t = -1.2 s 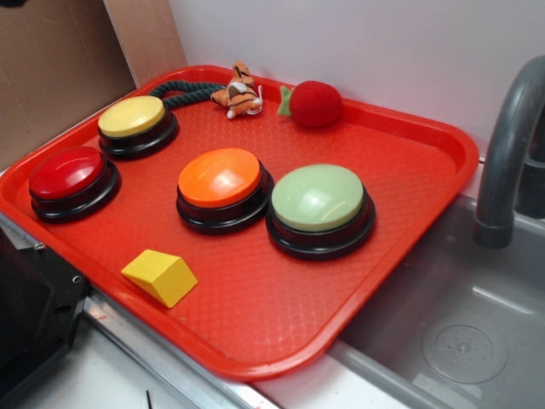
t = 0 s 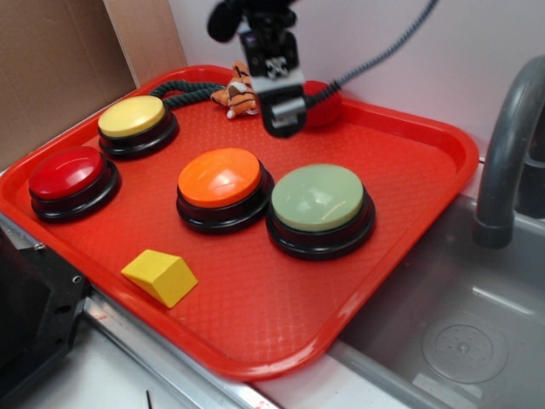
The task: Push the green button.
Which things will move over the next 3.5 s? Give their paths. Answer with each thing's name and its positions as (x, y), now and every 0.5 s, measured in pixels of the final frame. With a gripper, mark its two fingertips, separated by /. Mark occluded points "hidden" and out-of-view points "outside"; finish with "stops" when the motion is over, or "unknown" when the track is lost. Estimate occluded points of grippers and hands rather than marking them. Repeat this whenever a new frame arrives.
robot's right gripper: (278, 104)/(294, 151) (288, 149)/(292, 198) (323, 188)/(321, 238) (324, 190)/(319, 239) (323, 179)/(312, 227) (318, 162)/(307, 212) (312, 149)/(303, 199) (304, 145)/(297, 193)

